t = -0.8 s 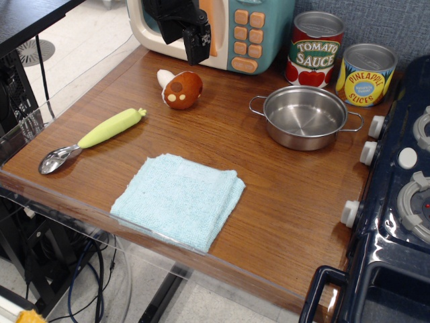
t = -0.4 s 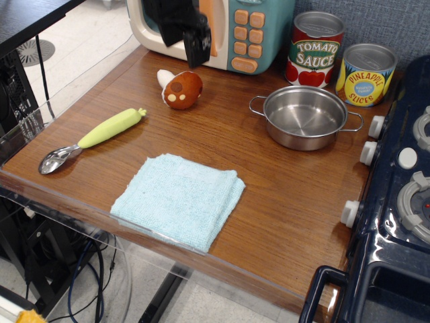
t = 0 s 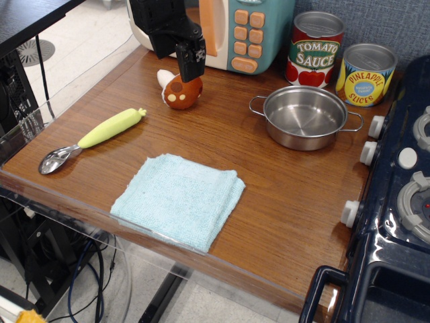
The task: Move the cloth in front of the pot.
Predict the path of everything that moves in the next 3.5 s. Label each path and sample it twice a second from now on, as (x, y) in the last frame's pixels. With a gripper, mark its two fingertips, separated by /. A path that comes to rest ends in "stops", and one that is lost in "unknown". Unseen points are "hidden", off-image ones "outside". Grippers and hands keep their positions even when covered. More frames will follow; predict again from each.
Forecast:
light blue cloth: (179, 201) (179, 201) (179, 201) (179, 201) (243, 195) (309, 189) (308, 190) (305, 192)
black robot gripper: (189, 80)/(167, 56) (184, 120)/(161, 90) (173, 166)/(154, 132) (162, 212)/(147, 175) (225, 211)/(212, 174) (293, 202)/(281, 164) (301, 195)/(286, 154) (304, 175)/(287, 130)

